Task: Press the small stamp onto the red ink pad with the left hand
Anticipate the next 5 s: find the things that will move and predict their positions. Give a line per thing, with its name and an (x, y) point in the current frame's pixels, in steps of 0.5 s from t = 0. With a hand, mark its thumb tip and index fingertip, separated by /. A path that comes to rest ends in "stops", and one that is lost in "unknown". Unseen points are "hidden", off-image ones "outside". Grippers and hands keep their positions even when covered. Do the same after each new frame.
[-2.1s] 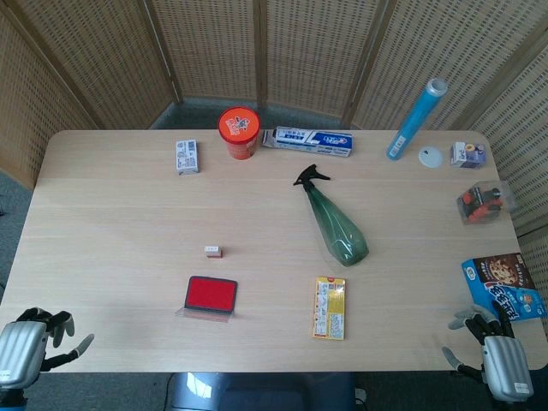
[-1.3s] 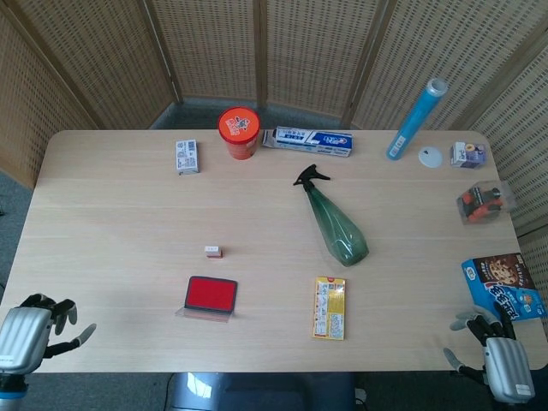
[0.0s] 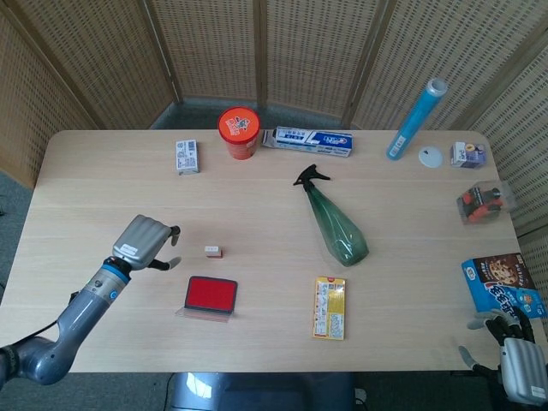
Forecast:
small white and red stamp: (213, 252) (213, 252) (213, 252) (213, 252) (213, 252) (214, 251) (214, 251) (216, 252) (211, 264) (200, 285) (203, 288)
left robot hand: (180, 259)/(174, 245) (197, 252)/(193, 238) (211, 257)/(206, 244) (210, 255)/(206, 242) (214, 254)/(211, 243) (215, 254)/(212, 244) (216, 253)/(212, 245) (217, 255)/(212, 246) (211, 268)/(208, 257) (201, 290)/(199, 278) (205, 292)/(202, 281)
right robot hand: (460, 347)/(467, 326) (467, 347)/(476, 326) (472, 346)/(481, 325) (474, 347)/(484, 326) (478, 348)/(487, 328) (480, 349)/(491, 329) (482, 350)/(493, 331) (480, 349)/(490, 329) stops

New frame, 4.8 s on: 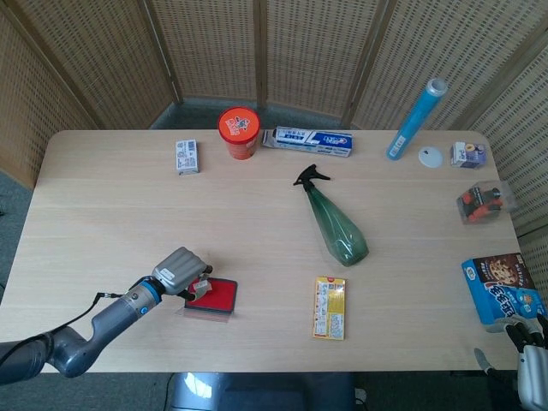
small white and red stamp: (202, 287) (205, 290) (205, 289) (196, 266) (194, 256) (192, 257) (189, 258) (186, 258) stops
left robot hand: (204, 291)/(201, 280) (207, 294)/(204, 283) (207, 293)/(204, 282) (197, 270)/(193, 260) (197, 259)/(191, 250) (196, 260)/(189, 251) (194, 261)/(185, 252) (189, 263)/(179, 254) (186, 266)/(176, 255) (180, 269)/(171, 258) (168, 274)/(156, 264)

